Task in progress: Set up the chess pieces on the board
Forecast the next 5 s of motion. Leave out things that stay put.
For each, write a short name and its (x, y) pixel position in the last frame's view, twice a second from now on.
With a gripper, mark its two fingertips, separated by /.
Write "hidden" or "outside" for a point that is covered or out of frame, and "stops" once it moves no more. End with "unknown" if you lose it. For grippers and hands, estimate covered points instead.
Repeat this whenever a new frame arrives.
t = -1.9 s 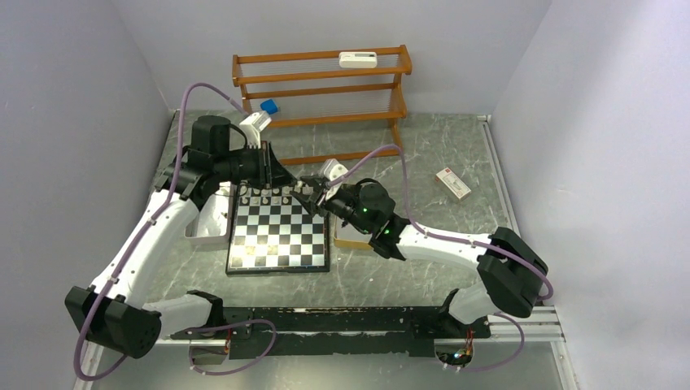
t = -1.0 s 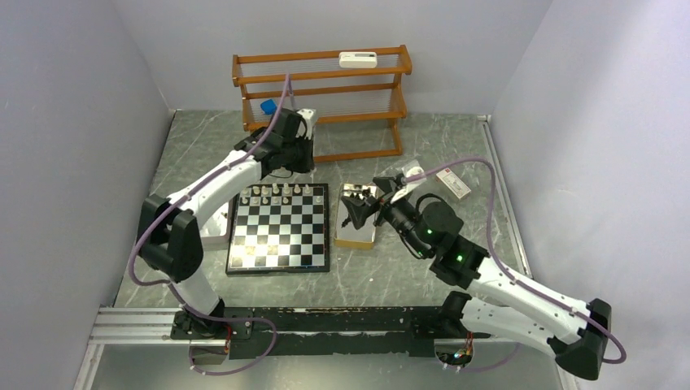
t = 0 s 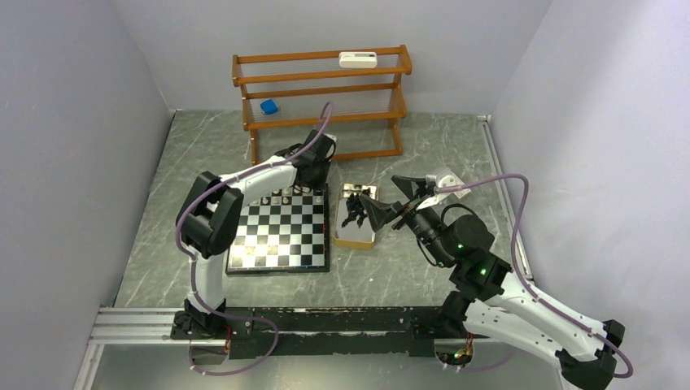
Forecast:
robot's left gripper: (320, 186)/(322, 187) (321, 187)/(323, 188) (319, 187)/(322, 188) (315, 190)/(323, 192) (318, 172)/(329, 175) (277, 154)/(307, 155) (213, 183)/(235, 169) (206, 212)/(213, 199) (214, 214)/(218, 206) (218, 218)/(222, 210) (221, 215)/(224, 209)
robot's right gripper: (362, 193)/(393, 175) (362, 194)/(393, 176) (360, 195)/(391, 177) (359, 195)/(389, 177) (357, 195)/(388, 177) (356, 192)/(388, 179) (349, 195)/(379, 181) (343, 198)/(372, 184) stops

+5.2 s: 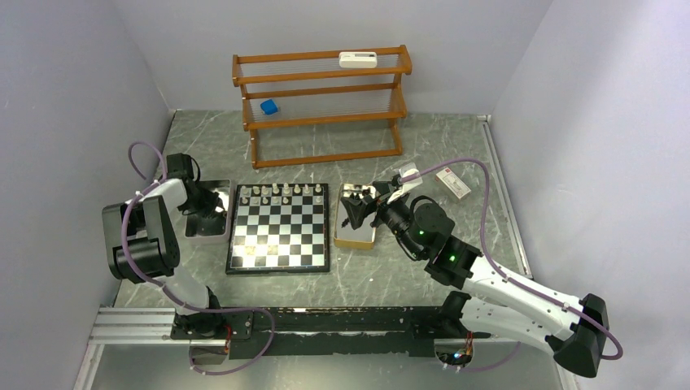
white chess pawn: (219, 210) hidden (206, 213) (206, 213) (204, 212) stops
robot's left gripper: (222, 213)/(224, 209) (220, 213)/(221, 213) (204, 196)/(204, 196) (200, 207)/(205, 200) (190, 214)/(203, 202) (186, 205)/(199, 197) (195, 196)/(207, 192) (193, 196)/(206, 192) (192, 198)/(204, 194) (195, 206)/(204, 202) (191, 211)/(202, 207)

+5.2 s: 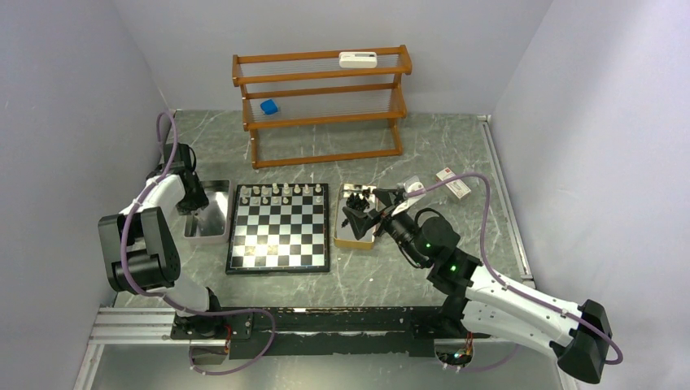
white chess pawn: (198, 212) (199, 216) (199, 220) (199, 222) (199, 224) (198, 225) (207, 224) (206, 205) hidden hidden (290, 190)
robot's left gripper: (192, 212)/(202, 208) (193, 216)/(204, 212) (194, 218)/(205, 214) (193, 221)/(207, 216) (198, 223)/(210, 219) (197, 228)/(213, 223) (208, 228)/(210, 227) (207, 204)/(210, 203) (209, 194)/(212, 193) (254, 183)/(256, 183) (291, 202)/(293, 202)
robot's right gripper: (345, 206)/(373, 189) (347, 206)/(375, 189) (348, 206)/(376, 189) (350, 205)/(379, 188) (351, 204)/(380, 188) (351, 205)/(380, 188) (351, 205)/(380, 188) (350, 205)/(379, 189) (347, 198)/(377, 184) (320, 180)/(333, 175) (299, 195)/(304, 195)

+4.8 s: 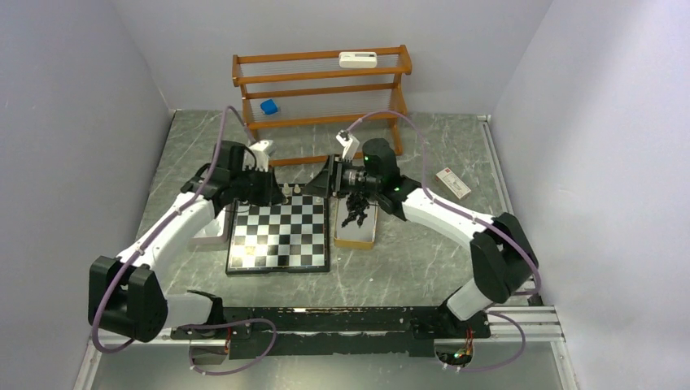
robot's left gripper: (283, 199)/(285, 199) (294, 202)/(296, 203) (295, 203)/(297, 204) (295, 201)/(297, 202) (294, 201)/(296, 202) (295, 202)/(297, 203) (295, 202)/(297, 204) (295, 203)/(297, 205) (293, 205)/(296, 206) (290, 204)/(297, 208) (278, 198)/(302, 209)
robot's right gripper: (302, 191)/(309, 190) (299, 199)/(304, 200) (297, 197)/(301, 199) (296, 196)/(300, 199) (297, 199)/(301, 202) (294, 196)/(297, 200) (295, 197)/(297, 200) (296, 201)/(297, 202) (295, 202)/(296, 203) (294, 204)/(295, 205) (300, 190)/(301, 191)

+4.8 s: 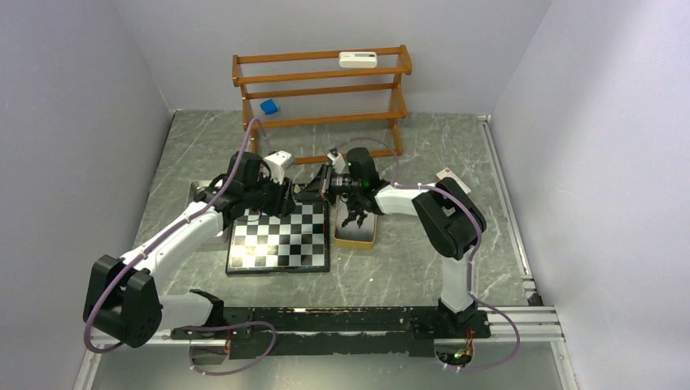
robot's left gripper: (288, 204)/(297, 208) (267, 186)/(293, 198) (228, 175)/(261, 184) (201, 179)/(239, 182) stops
robot's right gripper: (295, 198)/(296, 199) (306, 183)/(307, 184) (304, 185)/(306, 185) (300, 192)/(301, 191) (304, 197)/(305, 197) (303, 198)/(305, 198) (302, 197)/(304, 197) (303, 197)/(305, 196) stops

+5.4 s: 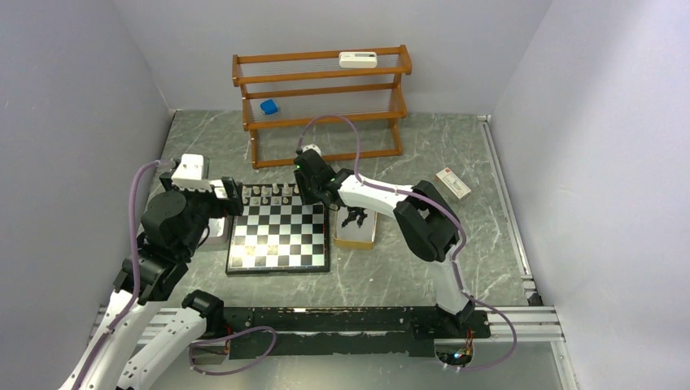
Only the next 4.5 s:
robot's left gripper: (204, 179)/(241, 182) (205, 179)/(242, 183) (206, 190)/(241, 186) (186, 212)/(209, 195) (207, 195)/(216, 185) (215, 198)/(219, 188) (219, 198)/(221, 190) (225, 197)/(226, 190) (227, 196)/(227, 194) (222, 197)/(222, 196)
robot's right gripper: (303, 198)/(311, 195) (302, 193)/(308, 191) (303, 200)/(318, 194) (309, 198)/(335, 186) (305, 189)/(332, 178) (309, 181)/(337, 171) (313, 187)/(342, 177) (311, 190)/(341, 180) (310, 193)/(339, 183) (301, 205)/(330, 192)

